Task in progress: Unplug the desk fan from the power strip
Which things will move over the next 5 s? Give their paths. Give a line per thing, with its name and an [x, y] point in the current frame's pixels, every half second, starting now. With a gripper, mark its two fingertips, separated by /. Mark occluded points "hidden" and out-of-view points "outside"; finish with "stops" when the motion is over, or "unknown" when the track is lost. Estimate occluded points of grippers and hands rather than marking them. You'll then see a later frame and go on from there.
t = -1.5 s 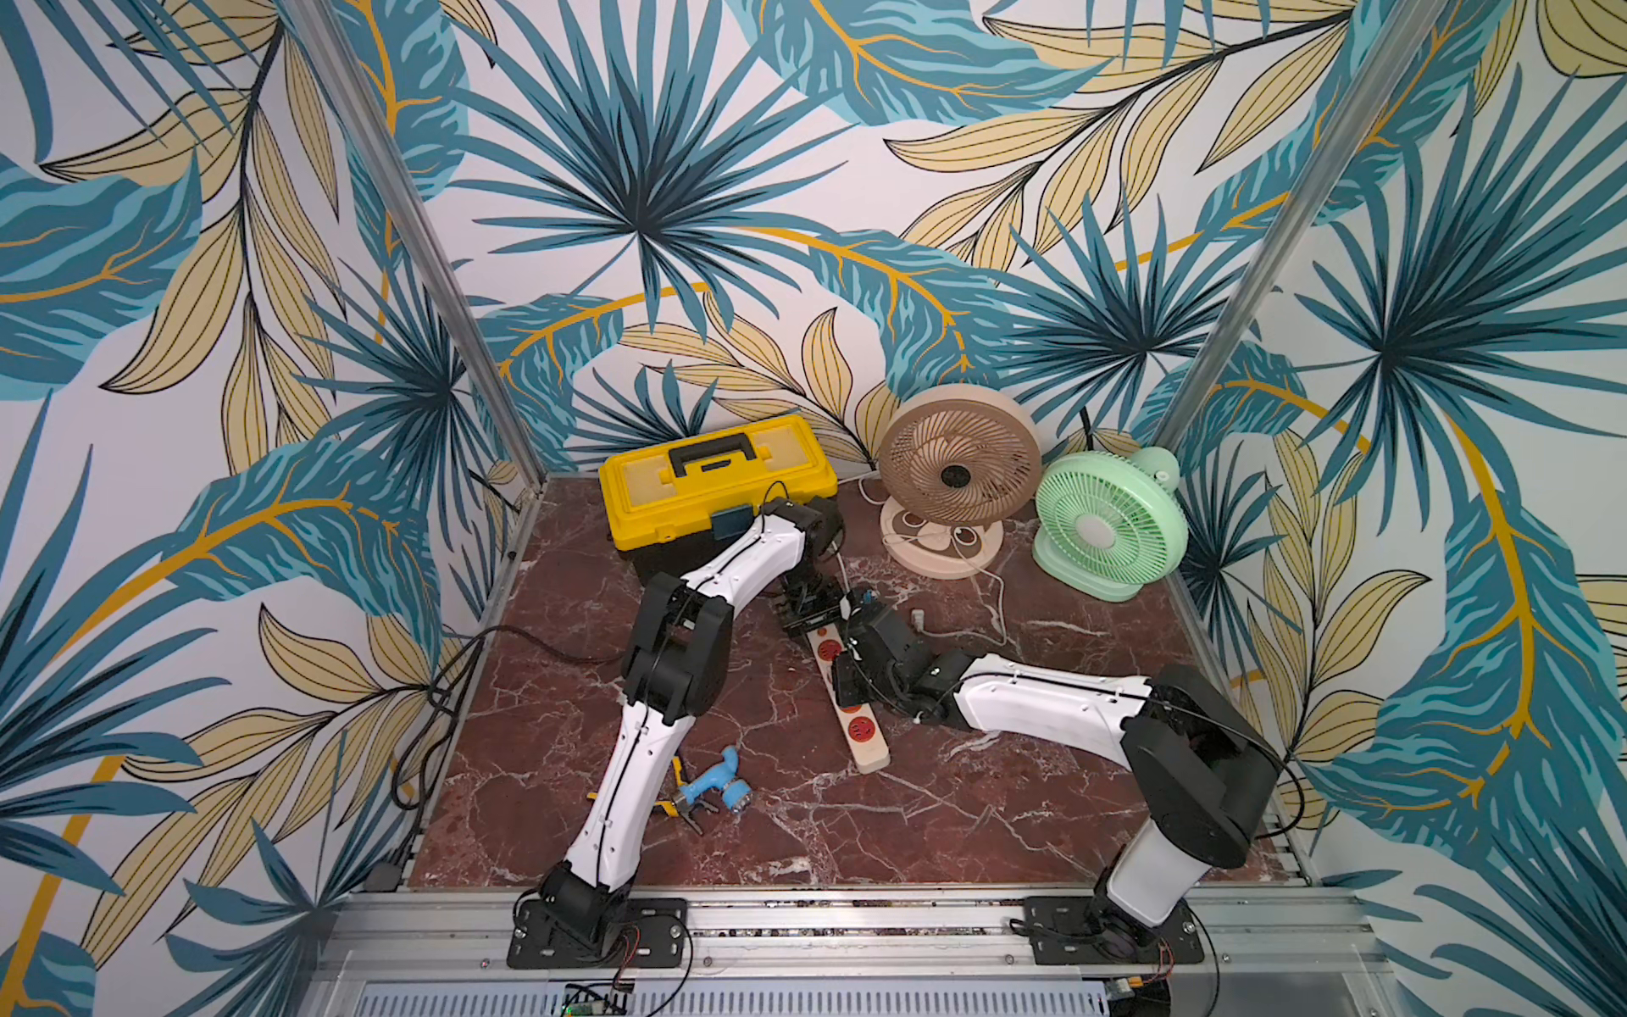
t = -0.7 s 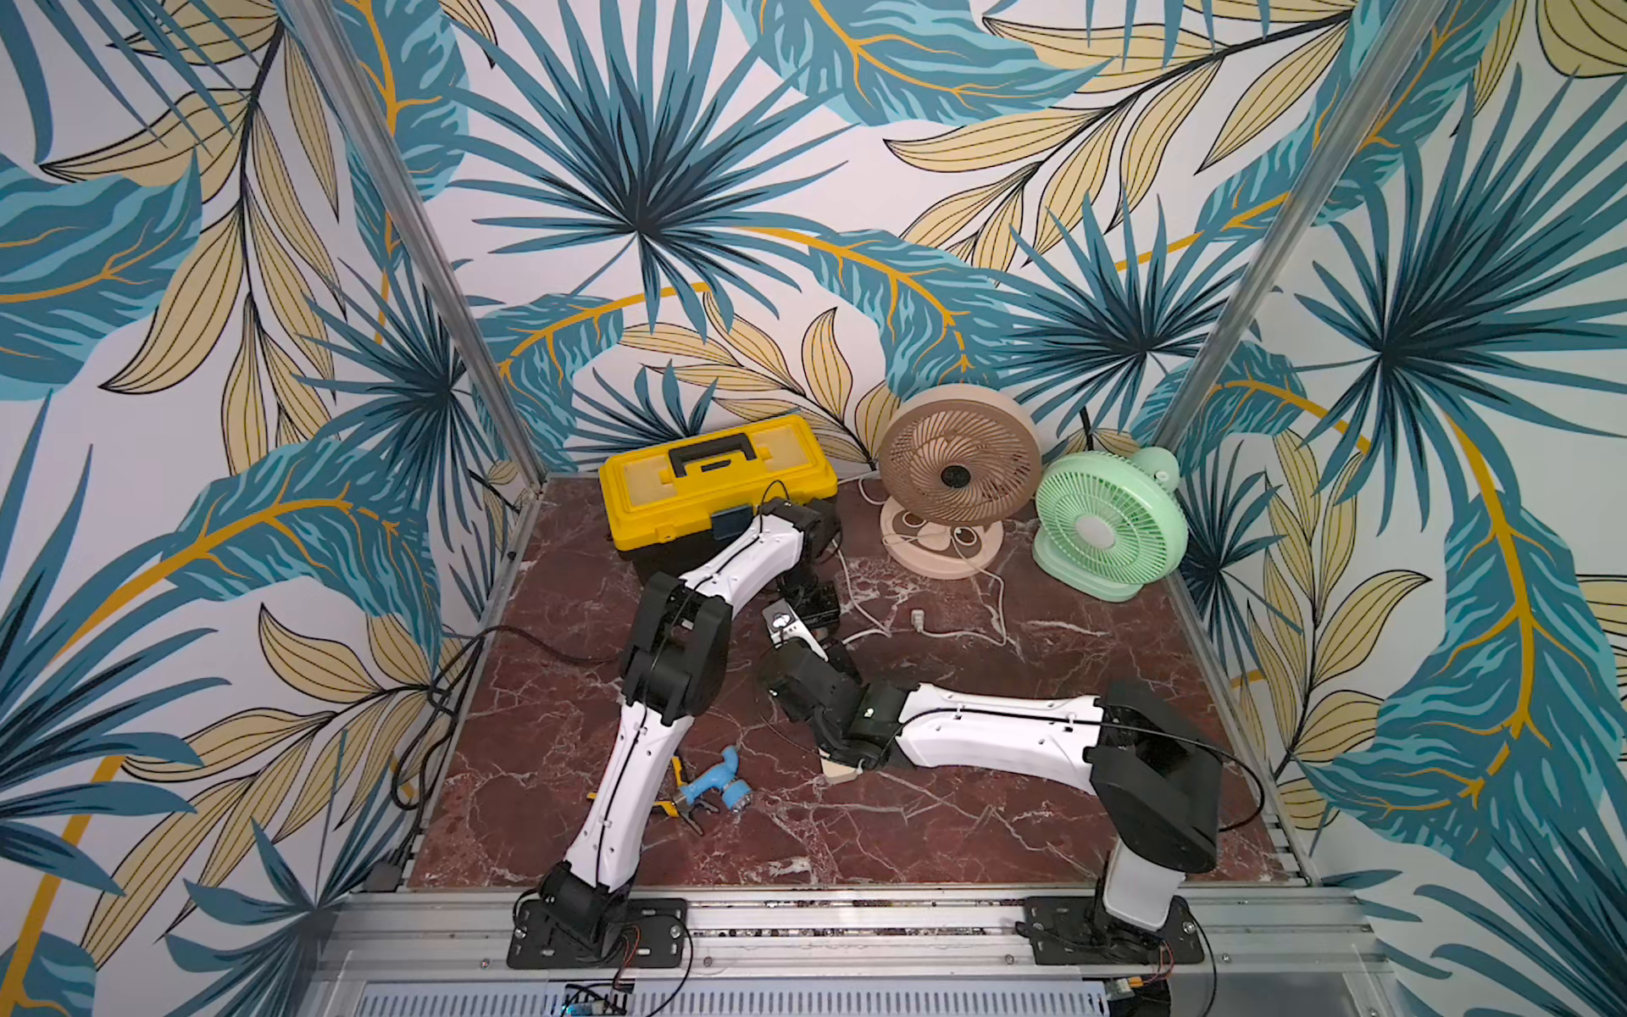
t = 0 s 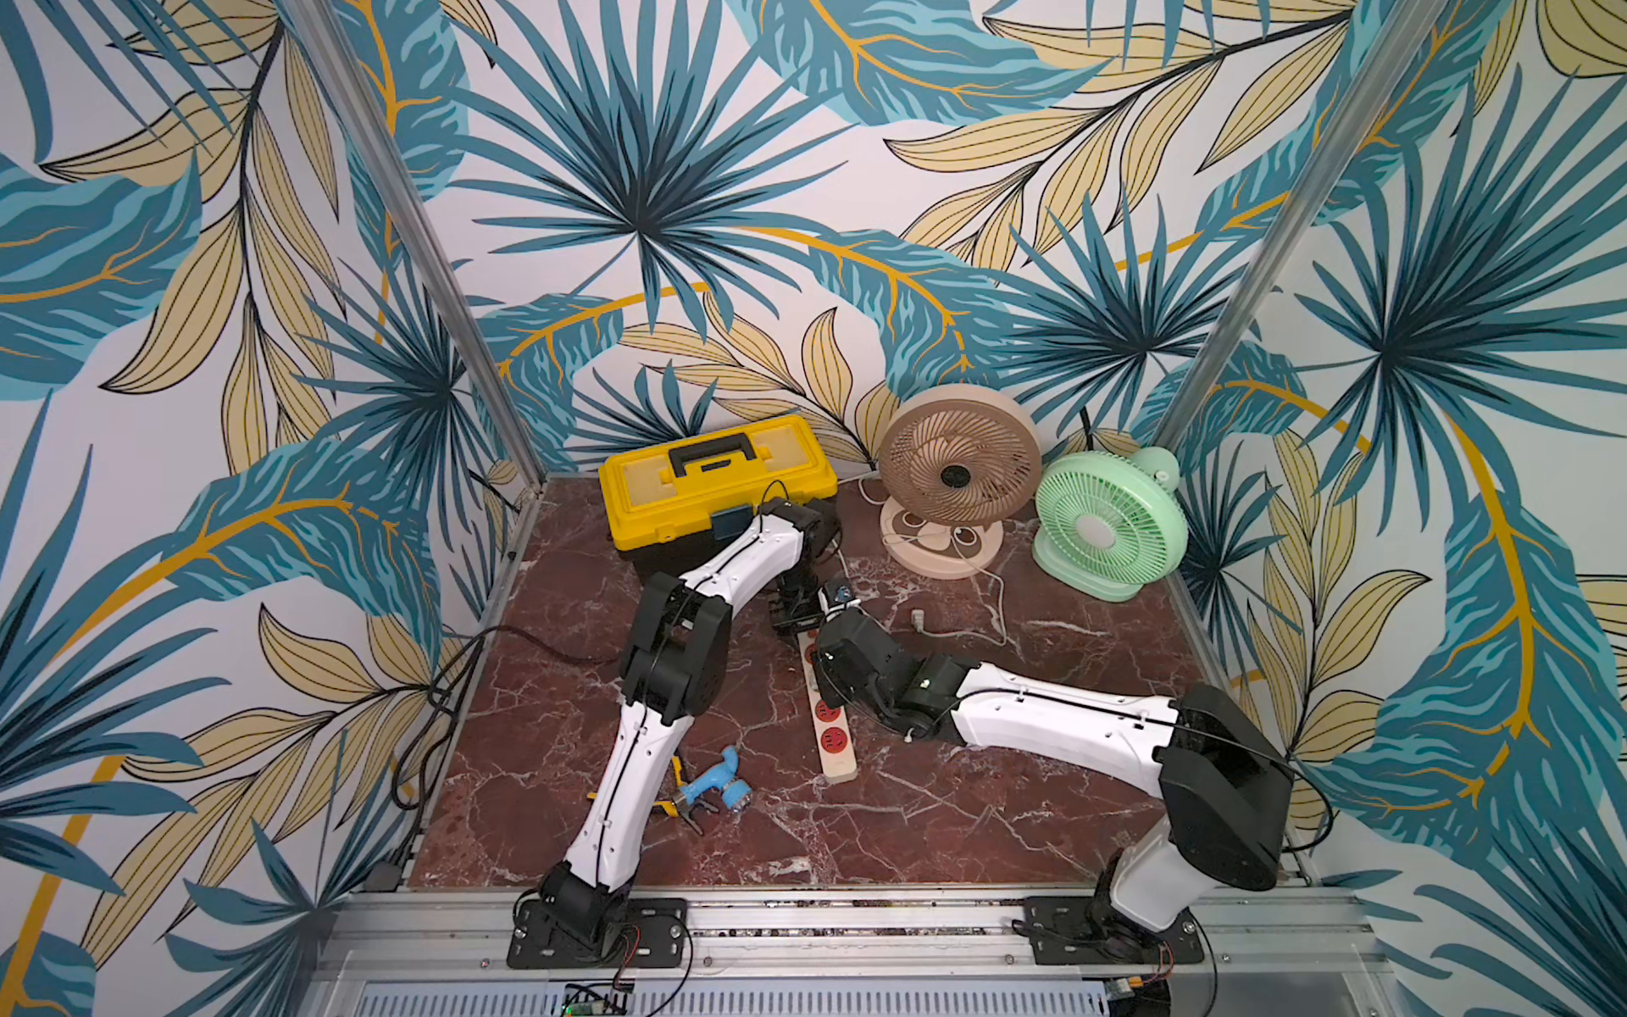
left gripper: [783, 638]/[826, 628] [783, 638]/[826, 628] [783, 638]/[826, 631] [783, 639]/[826, 631] [782, 644]/[826, 634] [778, 646]/[824, 638] [778, 646]/[824, 638] [772, 647]/[827, 639] [755, 651]/[826, 641] [733, 648]/[813, 636] [719, 626]/[794, 616]
right gripper: [826, 702]/[829, 679] [813, 704]/[824, 681] [808, 702]/[824, 684] [806, 706]/[824, 691] [804, 716]/[822, 701] [787, 721]/[808, 708] [804, 710]/[821, 693] [858, 659]/[856, 633] [865, 617]/[862, 593] [828, 576]/[823, 555] [828, 583]/[825, 560]

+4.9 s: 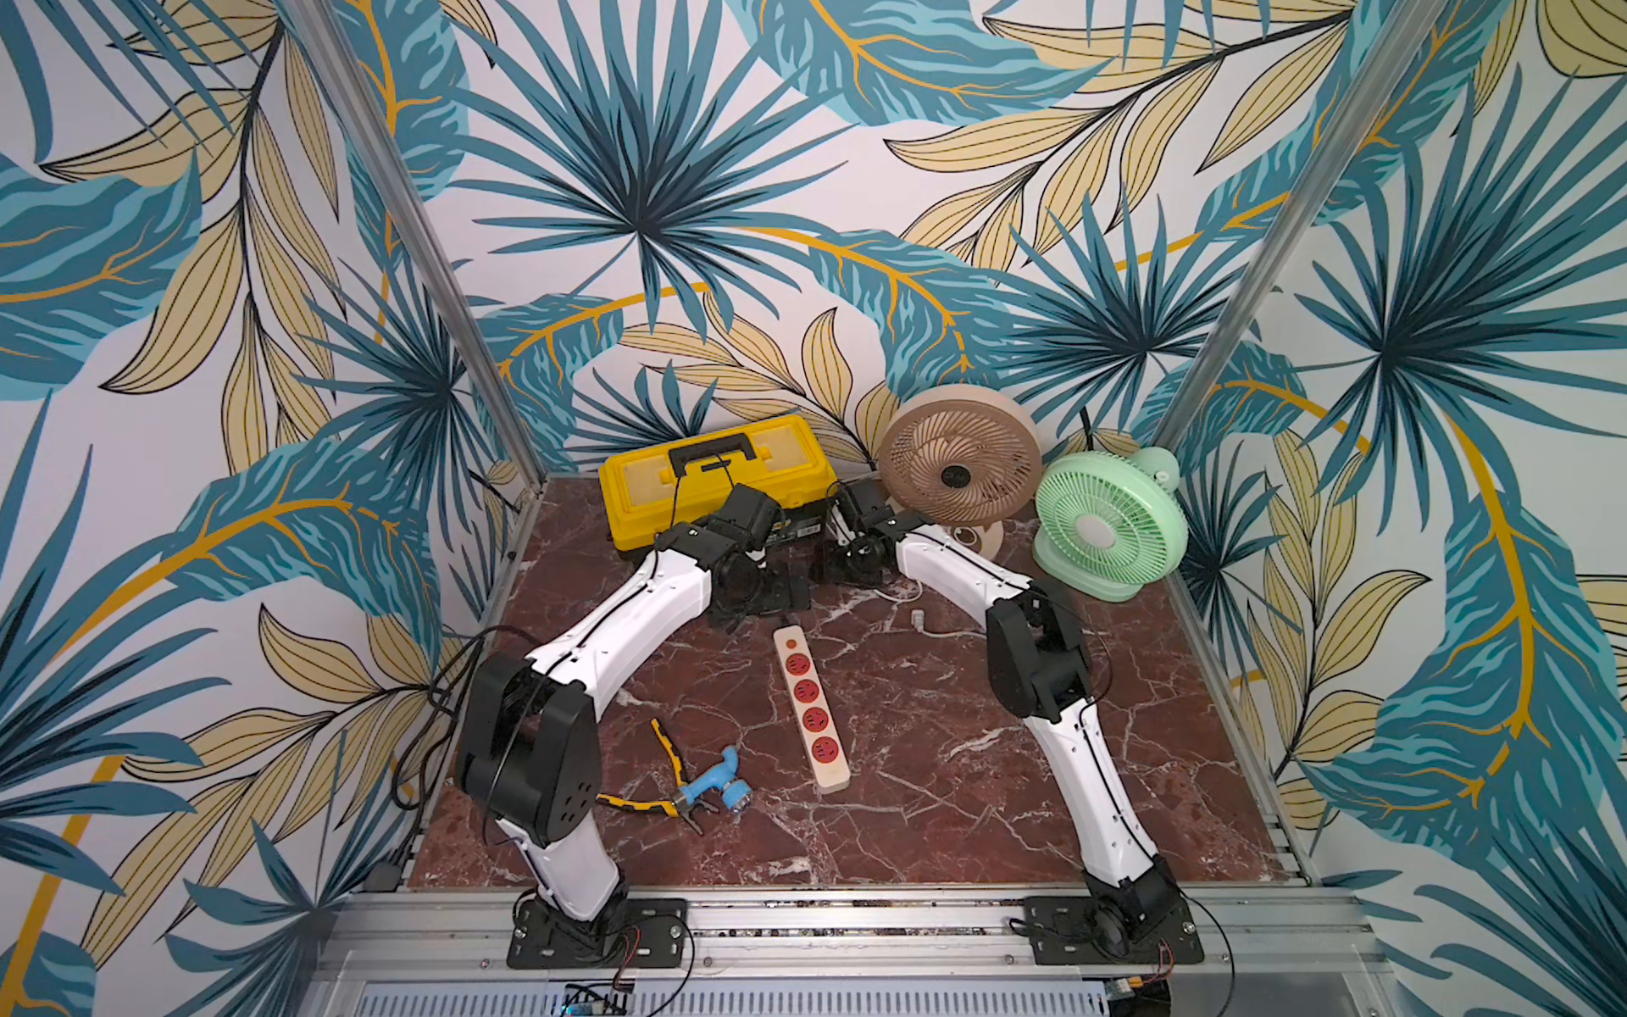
white fan plug: hidden hidden [938, 628] [929, 641] [918, 657] [908, 674] [909, 649] hidden [872, 684] [877, 682] [892, 681]
left gripper: [725, 628]/[801, 618] [698, 618]/[765, 608] [622, 602]/[708, 601] [583, 603]/[685, 601] [576, 608]/[683, 603] [569, 613]/[681, 605] [569, 613]/[681, 605] [569, 613]/[684, 605] [569, 615]/[686, 605] [569, 615]/[686, 605] [626, 592]/[682, 572]
right gripper: [824, 582]/[821, 559] [844, 586]/[841, 561] [888, 610]/[878, 579] [884, 617]/[880, 591] [854, 613]/[865, 597] [824, 608]/[849, 603] [857, 622]/[877, 636] [865, 637]/[880, 663] [855, 632]/[867, 658] [852, 633]/[855, 656] [864, 625]/[873, 650]

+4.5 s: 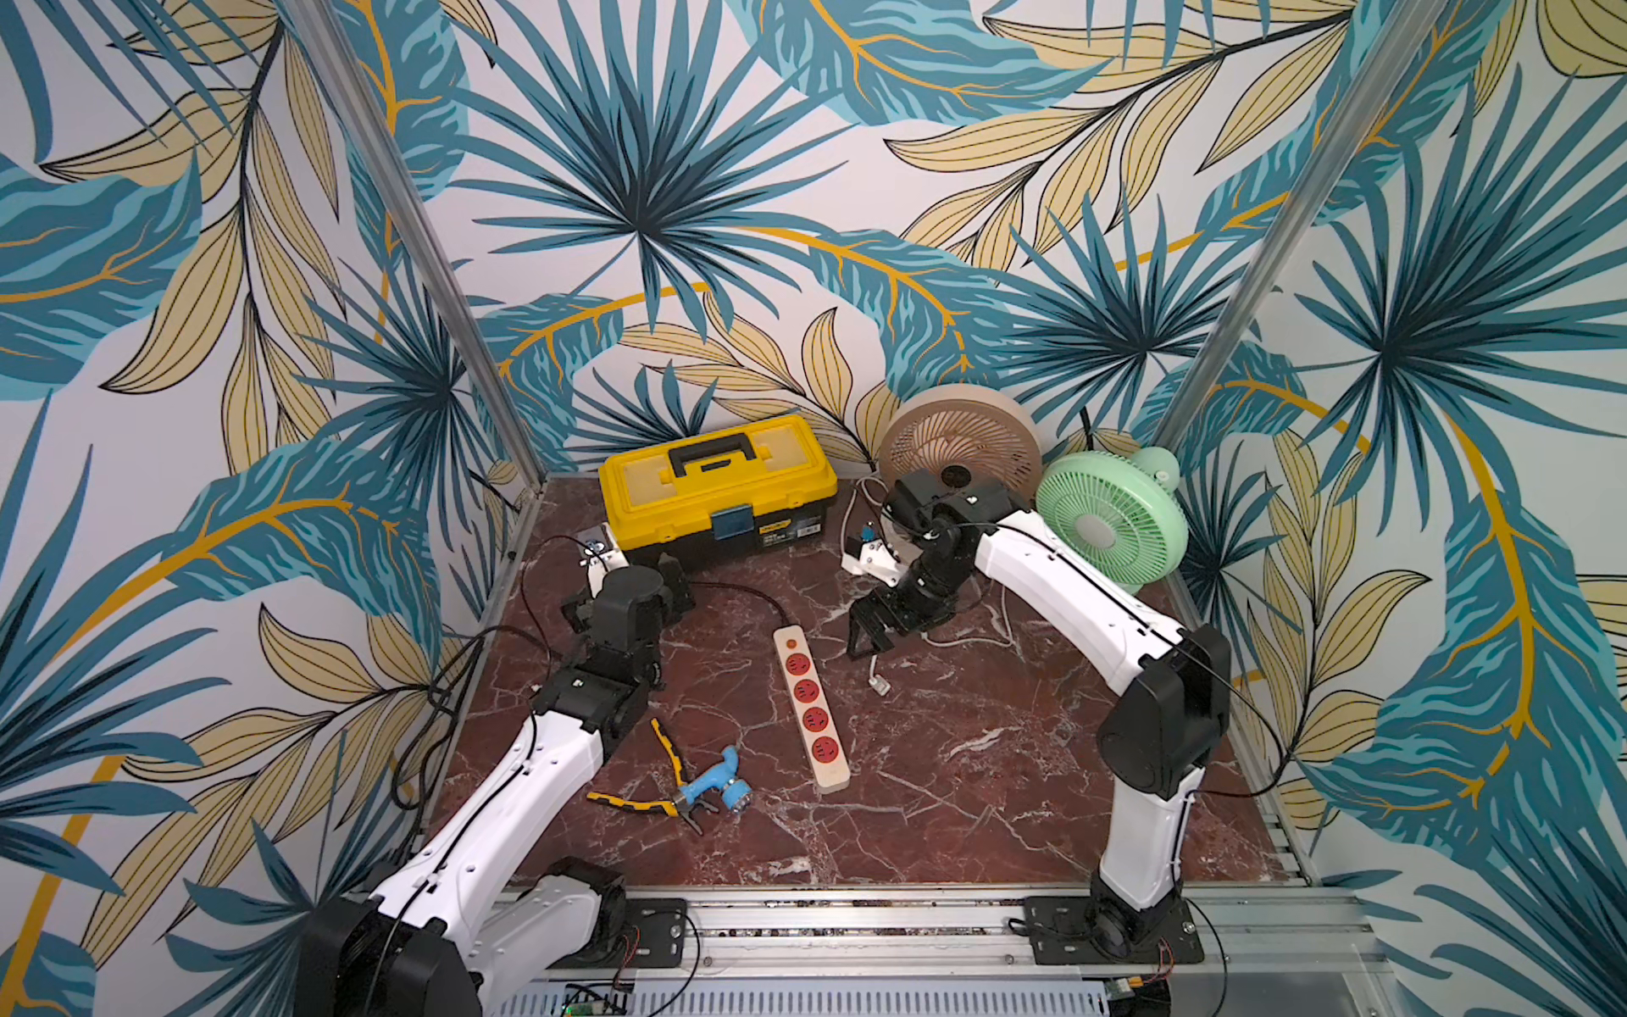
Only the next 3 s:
left gripper: [569, 615]/[686, 605] [630, 591]/[682, 569] [640, 585]/[684, 562] [618, 589]/[672, 571] [567, 664]/[674, 643] [582, 645]/[682, 638] [590, 628]/[686, 631]
right gripper: [852, 633]/[854, 656] [865, 624]/[874, 649] [913, 636]/[937, 664] [991, 633]/[1020, 666] [1040, 643]/[1149, 666] [1036, 639]/[1139, 655] [1027, 636]/[1124, 646]

